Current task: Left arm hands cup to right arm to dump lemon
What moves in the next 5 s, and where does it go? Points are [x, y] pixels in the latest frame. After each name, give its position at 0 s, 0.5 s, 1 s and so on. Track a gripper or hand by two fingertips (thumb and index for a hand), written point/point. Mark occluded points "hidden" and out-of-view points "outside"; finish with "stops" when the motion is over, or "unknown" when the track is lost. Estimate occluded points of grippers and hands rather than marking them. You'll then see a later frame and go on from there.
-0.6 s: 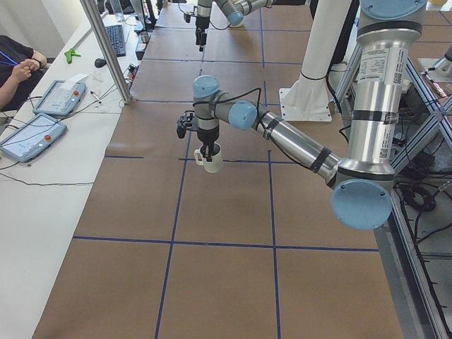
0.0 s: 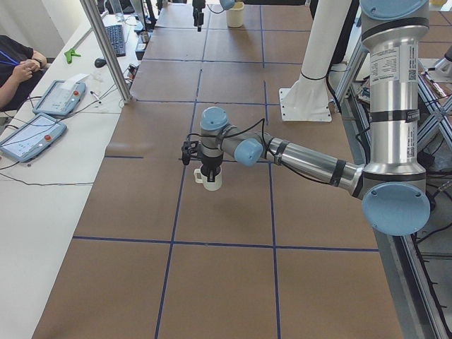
white mug: [210, 179] [212, 183] [213, 186] [214, 189] [214, 189] hidden hidden hidden [214, 189] stops
hand on the left: [30, 64]/[32, 68] [27, 62]/[31, 67] [25, 60]/[30, 67] [22, 58]/[30, 66] [18, 57]/[30, 66] [18, 57]/[29, 64] [20, 58]/[28, 62] [20, 58]/[28, 60] [21, 59]/[28, 61] [23, 60]/[28, 64] [24, 61]/[29, 67]
robot's left gripper: [211, 181]/[211, 180] [209, 192]/[209, 191] [214, 192]/[214, 189] [215, 197]/[217, 182] [207, 218]/[214, 197] [220, 242]/[226, 217] [222, 247]/[228, 221] [225, 248]/[230, 222] [229, 251]/[233, 225] stops
robot's right gripper: [199, 31]/[195, 26] [204, 18]/[199, 14] [210, 14]/[205, 10] [216, 13]/[212, 8] [220, 8]/[216, 3] [228, 2]/outside [233, 0]/outside [236, 1]/outside stops

